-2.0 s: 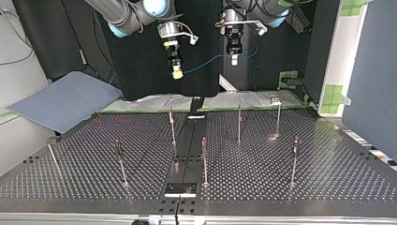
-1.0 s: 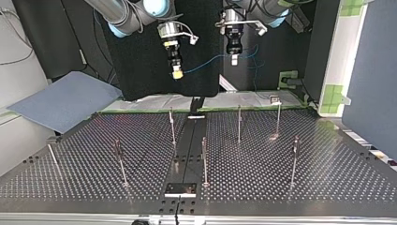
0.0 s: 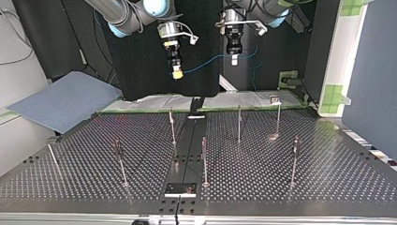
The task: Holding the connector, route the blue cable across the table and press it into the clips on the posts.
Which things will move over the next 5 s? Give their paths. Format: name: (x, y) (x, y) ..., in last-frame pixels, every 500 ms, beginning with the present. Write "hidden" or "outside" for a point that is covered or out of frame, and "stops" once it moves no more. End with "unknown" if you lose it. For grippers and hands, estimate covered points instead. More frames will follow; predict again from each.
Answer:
blue cable with connector: (236, 60) (236, 60) (236, 60) (236, 60) (237, 59) (239, 59) (239, 57) (239, 54) (241, 54) (249, 64) (256, 73)
robot's left gripper: (234, 64) (234, 64) (234, 64) (234, 64) (234, 64) (234, 64) (234, 64) (234, 53) (234, 53) (240, 62) (260, 78)
robot's right gripper: (179, 74) (179, 74) (179, 74) (179, 74) (179, 74) (181, 72) (185, 66) (185, 66) (185, 66) (191, 79) (200, 90)

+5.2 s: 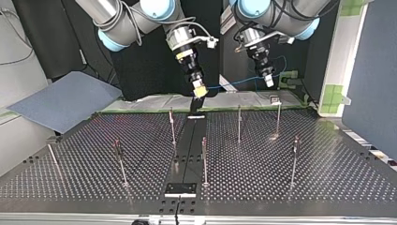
blue cable with connector: (259, 77) (269, 86) (278, 96) (287, 106) (289, 117) (292, 122) (292, 124) (291, 127) (290, 129) (290, 131) (290, 134)
robot's left gripper: (270, 85) (286, 95) (297, 103) (311, 120) (310, 134) (316, 141) (320, 152) (325, 157) (324, 162) stops
robot's right gripper: (201, 91) (211, 94) (217, 109) (225, 117) (230, 131) (233, 129) (233, 133) (232, 139) (232, 144) (226, 152) (227, 155)

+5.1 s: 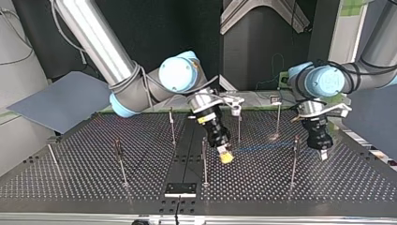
blue cable with connector: (290, 134) (290, 133) (290, 132) (290, 132) (290, 132) (290, 132) (289, 133) (289, 133) (289, 133) (289, 131) (287, 125)
robot's left gripper: (325, 159) (323, 149) (312, 138) (313, 130) (307, 120) (289, 124) (282, 138) (278, 150) (275, 153) (277, 151) (273, 135)
robot's right gripper: (228, 154) (231, 145) (230, 142) (230, 141) (228, 142) (226, 143) (226, 143) (225, 143) (225, 143) (225, 143) (223, 134)

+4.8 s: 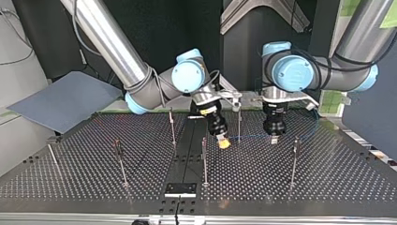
blue cable with connector: (288, 129) (285, 120) (281, 112) (278, 108) (274, 108) (271, 111) (269, 115) stops
robot's left gripper: (275, 142) (272, 125) (267, 119) (260, 111) (256, 110) (255, 115) (257, 127) (260, 131) (257, 127) (256, 117) (251, 110)
robot's right gripper: (224, 140) (221, 130) (215, 119) (210, 111) (205, 110) (199, 113) (196, 119) (191, 123) (191, 123) (193, 122) (194, 121)

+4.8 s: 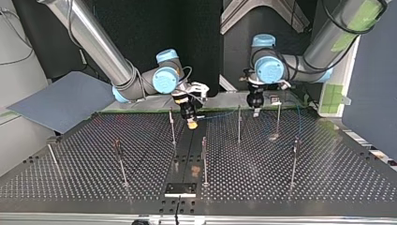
blue cable with connector: (266, 114) (266, 114) (266, 114) (265, 114) (265, 115) (265, 115) (264, 115) (262, 116) (258, 117) (252, 117) (247, 120)
robot's left gripper: (254, 112) (245, 106) (231, 106) (224, 112) (223, 120) (226, 121) (227, 120) (225, 122) (226, 126) (228, 131) (221, 135)
robot's right gripper: (194, 121) (193, 122) (192, 122) (192, 122) (191, 123) (190, 123) (190, 123) (187, 129) (180, 128) (170, 130) (160, 134)

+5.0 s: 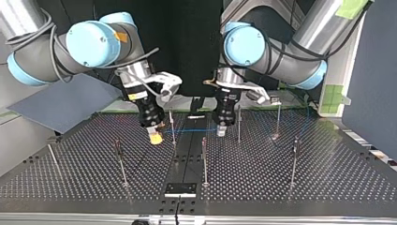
blue cable with connector: (247, 120) (247, 126) (243, 131) (239, 135) (236, 136) (234, 133) (232, 130) stops
robot's left gripper: (221, 135) (223, 149) (224, 155) (230, 166) (229, 163) (229, 149) (218, 134) (206, 128) (182, 127) (180, 137) (179, 149)
robot's right gripper: (160, 134) (161, 135) (156, 142) (148, 150) (141, 153) (140, 153) stops

